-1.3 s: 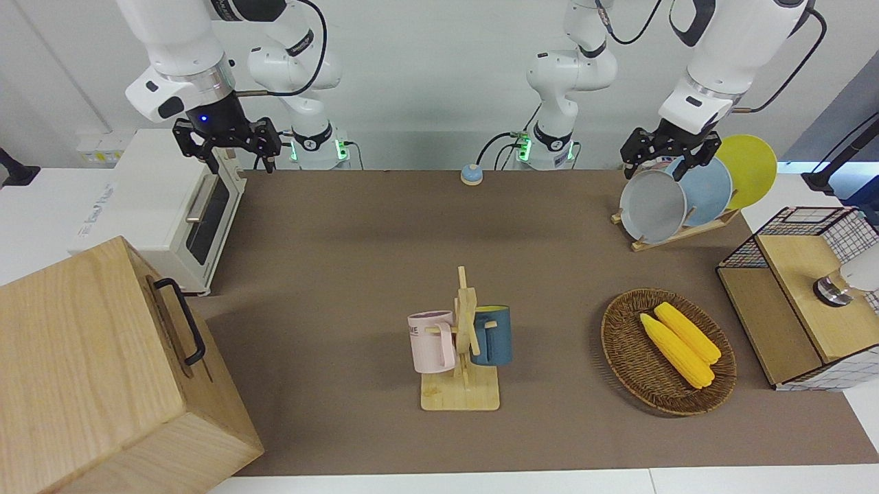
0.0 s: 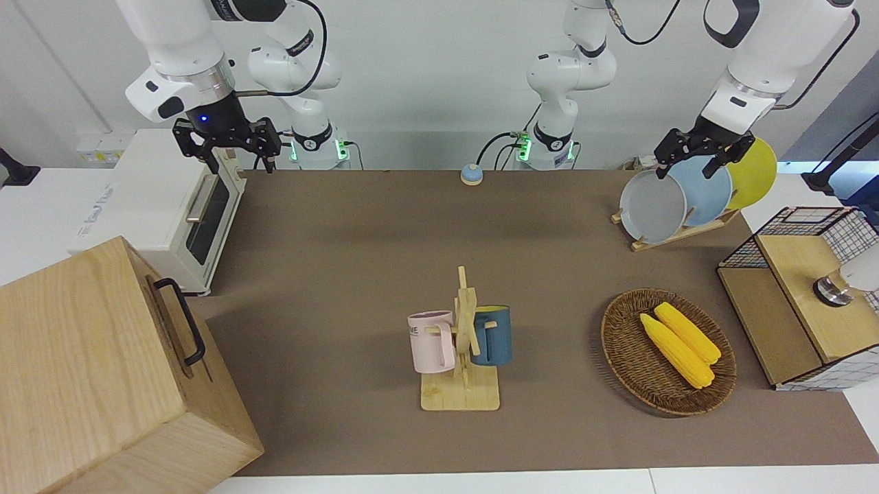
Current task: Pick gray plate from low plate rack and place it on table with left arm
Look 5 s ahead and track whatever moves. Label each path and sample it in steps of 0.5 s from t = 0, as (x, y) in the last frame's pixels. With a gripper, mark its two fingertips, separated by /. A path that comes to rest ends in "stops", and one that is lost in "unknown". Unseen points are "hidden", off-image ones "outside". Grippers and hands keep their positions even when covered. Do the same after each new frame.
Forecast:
gray plate: (654, 206) (654, 206) (654, 206) (654, 206) (654, 206) (654, 206) (654, 206) (653, 206) (652, 205) (660, 196) (673, 181)
robot's left gripper: (661, 176)/(704, 175) (687, 170)/(731, 169) (677, 167)/(719, 166) (670, 174)/(710, 172) (661, 188)/(699, 185) (652, 199)/(689, 196) (650, 201)/(686, 198) (661, 203)/(671, 202) (665, 202)/(668, 202) (670, 197)/(672, 197) (687, 175)/(690, 175)

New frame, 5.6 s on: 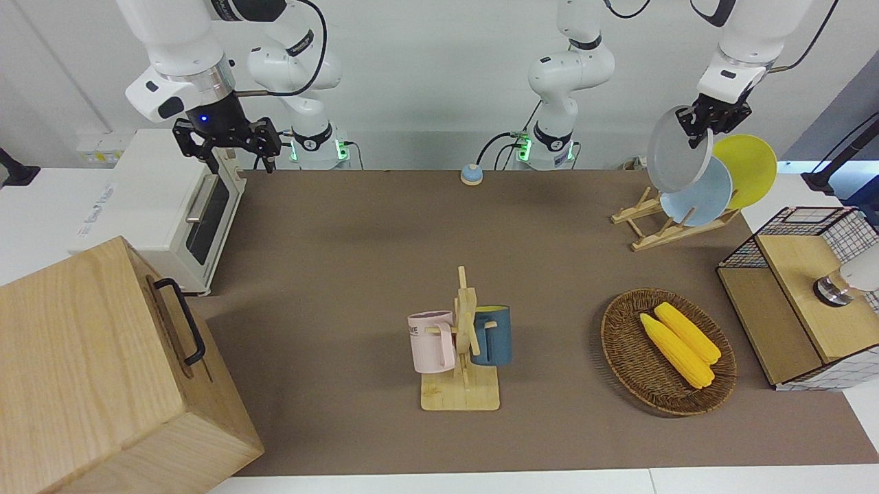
gray plate: (680, 150) (654, 151) (621, 154) (596, 170) (580, 185) (564, 200) (560, 207) (560, 212) (566, 217) (567, 225) (567, 229)
robot's left gripper: (694, 145)/(697, 145) (670, 147)/(673, 147) (639, 151)/(641, 151) (612, 170)/(614, 170) (595, 187)/(597, 187) (578, 202)/(579, 203) (572, 212)/(574, 213) (572, 213)/(575, 215) (570, 209)/(589, 220) (581, 211)/(604, 223) (603, 208)/(629, 218)

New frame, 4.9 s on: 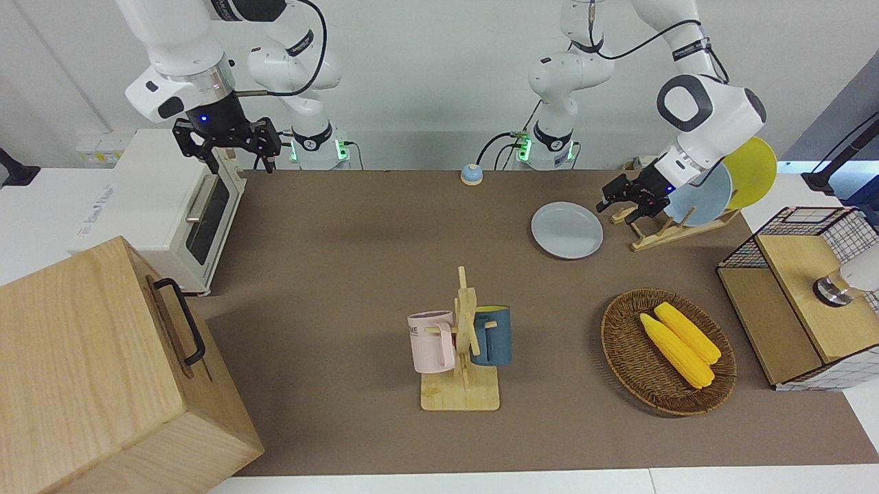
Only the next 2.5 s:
robot's left gripper: (600, 210)/(626, 220) (628, 181)/(660, 189) (650, 155)/(685, 160) (669, 136)/(710, 133) (663, 140)/(706, 137) (656, 140)/(699, 140)

